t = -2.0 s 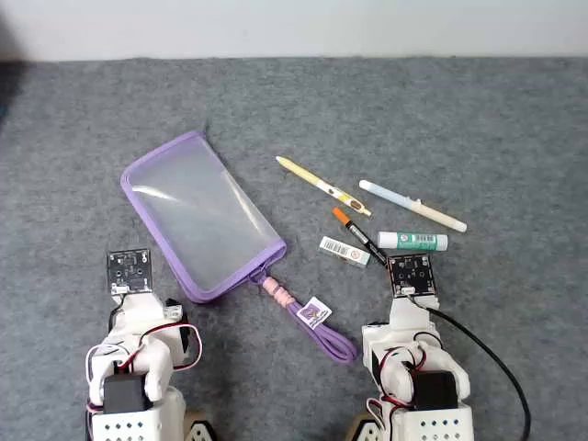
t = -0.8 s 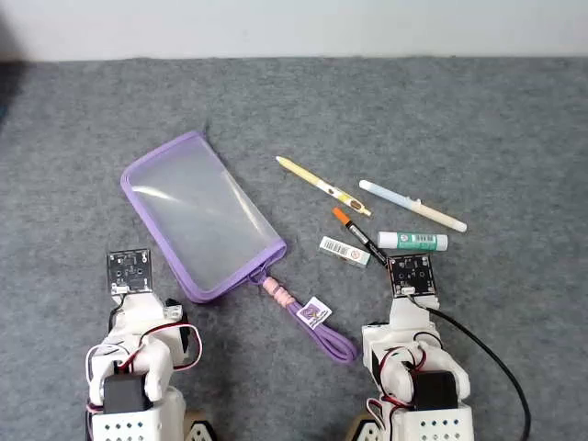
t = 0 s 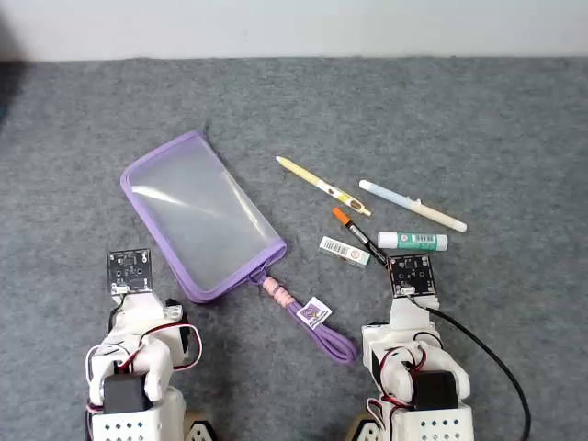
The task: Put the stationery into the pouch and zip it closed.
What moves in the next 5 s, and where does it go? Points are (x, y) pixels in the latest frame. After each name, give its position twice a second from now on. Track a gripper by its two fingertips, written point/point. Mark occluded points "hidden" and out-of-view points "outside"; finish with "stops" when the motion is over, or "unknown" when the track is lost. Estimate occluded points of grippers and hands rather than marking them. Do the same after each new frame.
purple mesh zipper pouch: (203, 217) (203, 217) (203, 217) (203, 217) (203, 217) (203, 217) (202, 216) (200, 216) (198, 212) (203, 215) (214, 223)
right gripper: (382, 322)/(393, 322) (377, 323)/(388, 322) (385, 320)/(396, 319) (361, 280)/(375, 278) (311, 259)/(333, 242) (254, 265)/(279, 242) (253, 260)/(270, 244) (252, 255)/(261, 246) (249, 229)/(258, 221) (249, 211)/(258, 202) (253, 211)/(262, 202)

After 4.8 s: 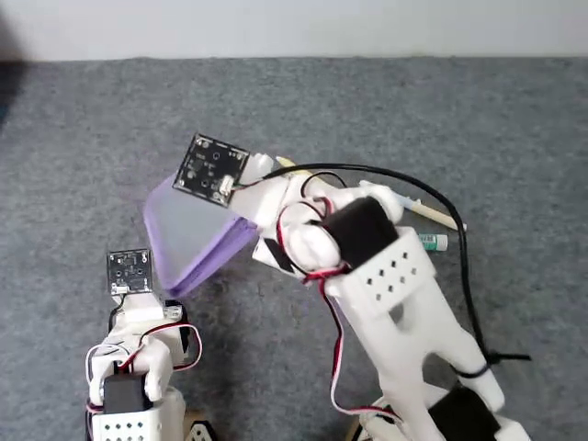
purple mesh zipper pouch: (210, 219) (220, 230) (224, 236) (228, 243) (220, 234) (206, 230) (194, 230) (191, 242) (195, 253) stops
left gripper: (154, 303)/(165, 301) (154, 303)/(165, 301) (111, 277)/(122, 274) (67, 250)/(79, 246) (161, 262)/(173, 260) (182, 252)/(195, 253) (191, 252)/(204, 254) (170, 265)/(182, 266) (144, 272)/(157, 272) (156, 277)/(171, 279) (169, 282)/(195, 285)
right gripper: (250, 207)/(259, 198) (257, 217)/(266, 209) (249, 218)/(258, 209) (242, 219)/(250, 210) (226, 213)/(232, 205) (216, 227)/(222, 218) (208, 236)/(213, 227) stops

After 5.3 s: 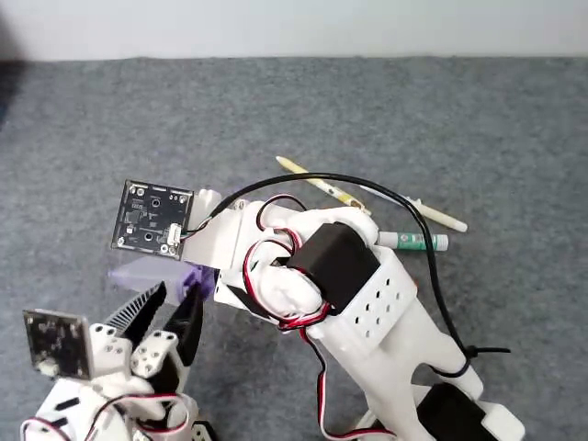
purple mesh zipper pouch: (195, 254) (211, 250) (237, 259) (259, 265) (250, 264) (235, 259) (230, 261) (228, 263) stops
left gripper: (164, 282)/(198, 283) (161, 280)/(170, 280) (163, 280)/(171, 281) (164, 281)/(198, 282) (173, 281)/(200, 286) (162, 277)/(170, 281) (154, 277)/(162, 280) (150, 277)/(159, 281) (144, 277)/(153, 281) stops
right gripper: (204, 239)/(210, 230) (210, 246)/(216, 237) (267, 252)/(274, 243) (293, 261)/(300, 253) (305, 256)/(312, 248) (324, 248)/(333, 240) (357, 246)/(376, 218) (371, 226)/(403, 201) (346, 213)/(383, 191) (342, 209)/(379, 189) (339, 206)/(376, 187)

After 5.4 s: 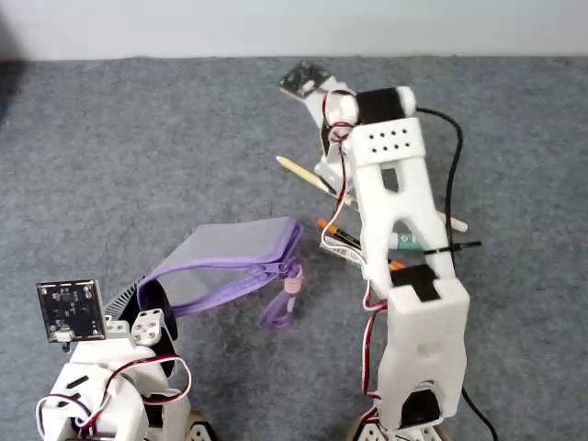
purple mesh zipper pouch: (224, 262) (224, 262) (224, 262) (224, 262) (224, 262) (224, 262) (222, 261) (219, 257) (232, 250) (239, 248) (240, 248)
orange and black marker: (367, 250) hidden hidden hidden hidden hidden hidden (362, 205) (366, 184) (328, 199) (302, 196)
pale green eraser in barcode sleeve: (345, 251) hidden hidden hidden hidden hidden hidden hidden (345, 171) (312, 188) (288, 195)
left gripper: (144, 277)/(153, 281) (144, 277)/(153, 281) (144, 277)/(153, 281) (144, 277)/(153, 281) (144, 277)/(153, 281) (144, 277)/(153, 281) (144, 275)/(153, 280) (146, 268)/(155, 271) (163, 253)/(171, 256) (173, 252)/(182, 256) (175, 252)/(184, 255)
right gripper: (335, 204)/(374, 186) (334, 223)/(372, 203) (333, 241)/(369, 220) (332, 257)/(366, 234) (335, 258)/(361, 238) (338, 260)/(356, 242) (336, 250)/(353, 232) (330, 200)/(352, 183) (331, 174)/(371, 163) (301, 187)/(339, 175) (276, 205)/(314, 184)

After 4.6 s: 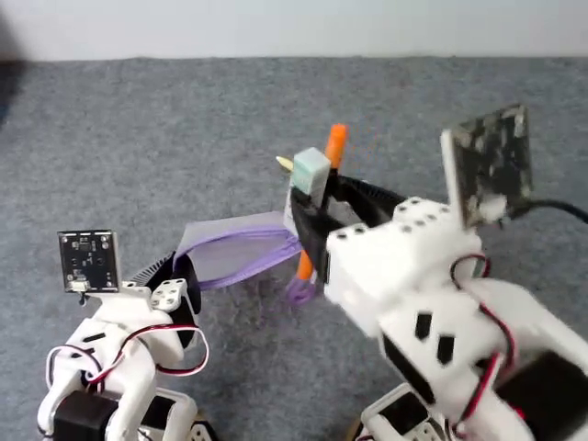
purple mesh zipper pouch: (240, 247) (240, 248) (243, 243) stops
orange and black marker: (321, 202) (297, 195) (224, 226) (236, 226) (252, 224) (248, 238) hidden hidden hidden (262, 211) (262, 211)
pale green eraser in barcode sleeve: (306, 191) (283, 196) (208, 232) (220, 230) (236, 230) (220, 246) (210, 259) (213, 260) hidden hidden hidden
right gripper: (295, 189)/(333, 177) (271, 209)/(310, 186) (198, 243)/(230, 211) (210, 238)/(240, 212) (225, 239)/(263, 209) (225, 246)/(264, 205) (224, 248)/(263, 201) (226, 242)/(264, 196) (259, 230)/(298, 189) (340, 205)/(379, 181) (370, 204)/(409, 185)

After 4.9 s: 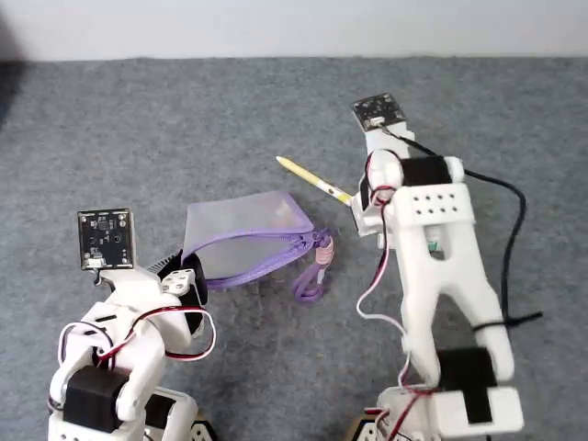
purple mesh zipper pouch: (244, 238) (244, 238) (244, 238) (244, 238) (243, 245) (246, 226) (249, 220) (251, 214) stops
orange and black marker: (262, 211) (262, 211) (262, 211) (262, 211) (257, 225) (250, 222) (250, 220) (250, 218) hidden hidden (254, 216)
blue and cream pen: hidden hidden hidden (398, 209) hidden (338, 173) (314, 190) (290, 207) (258, 189) (234, 176) (248, 221)
green and white glue stick: (413, 242) (413, 242) (413, 242) (375, 271) (381, 271) (381, 271) hidden hidden hidden (381, 271) hidden
left gripper: (182, 250)/(191, 255) (182, 250)/(191, 255) (182, 250)/(191, 255) (182, 250)/(191, 255) (176, 251)/(186, 254) (182, 227)/(192, 229) (184, 221)/(194, 223) (186, 214)/(196, 216) stops
right gripper: (367, 202)/(407, 184) (381, 211)/(418, 190) (391, 228)/(423, 200) (390, 207)/(401, 200) (398, 129)/(410, 123) (332, 140)/(345, 133) (300, 155)/(320, 149) (269, 171)/(295, 165) (236, 156)/(260, 150) (215, 145)/(238, 135) (249, 175)/(281, 151)

